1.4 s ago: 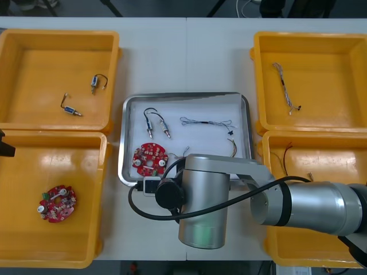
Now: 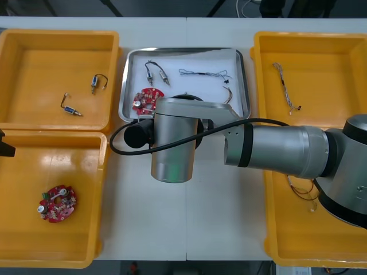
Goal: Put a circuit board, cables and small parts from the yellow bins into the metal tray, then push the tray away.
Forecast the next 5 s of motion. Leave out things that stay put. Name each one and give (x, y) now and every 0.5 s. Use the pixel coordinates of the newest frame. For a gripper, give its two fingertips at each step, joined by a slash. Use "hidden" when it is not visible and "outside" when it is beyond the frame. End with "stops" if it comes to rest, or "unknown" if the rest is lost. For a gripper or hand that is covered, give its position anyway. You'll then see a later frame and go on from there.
metal tray: (185, 85) (185, 74) (186, 65) (187, 61) stops
red circuit board: (149, 103) (152, 92) (153, 82) (154, 78) stops
small blue solenoid: (149, 74) (151, 63) (153, 54) (155, 50) stops
small blue solenoid: (162, 74) (164, 63) (166, 54) (167, 50) stops
grey twisted cable: (206, 74) (206, 63) (207, 56) (208, 53) stops
multicoloured cable: (202, 103) (204, 92) (204, 84) (204, 80) stops
right gripper: (182, 121)/(182, 116) (184, 111)/(184, 106) (184, 102)/(184, 97) (185, 98)/(186, 93) (176, 103)/(177, 98) (181, 117)/(183, 112) (200, 136)/(202, 131) (273, 141)/(273, 134) (342, 160)/(343, 154) (345, 178)/(346, 171) (343, 171)/(343, 164)

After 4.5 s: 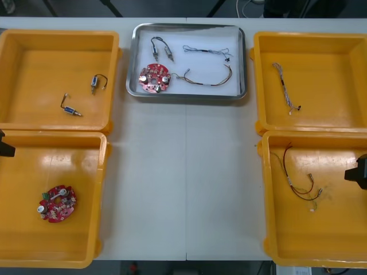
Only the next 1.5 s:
right gripper: (345, 178)/(346, 171) (343, 171)/(343, 164) (344, 168)/(344, 161) (345, 166)/(345, 159)

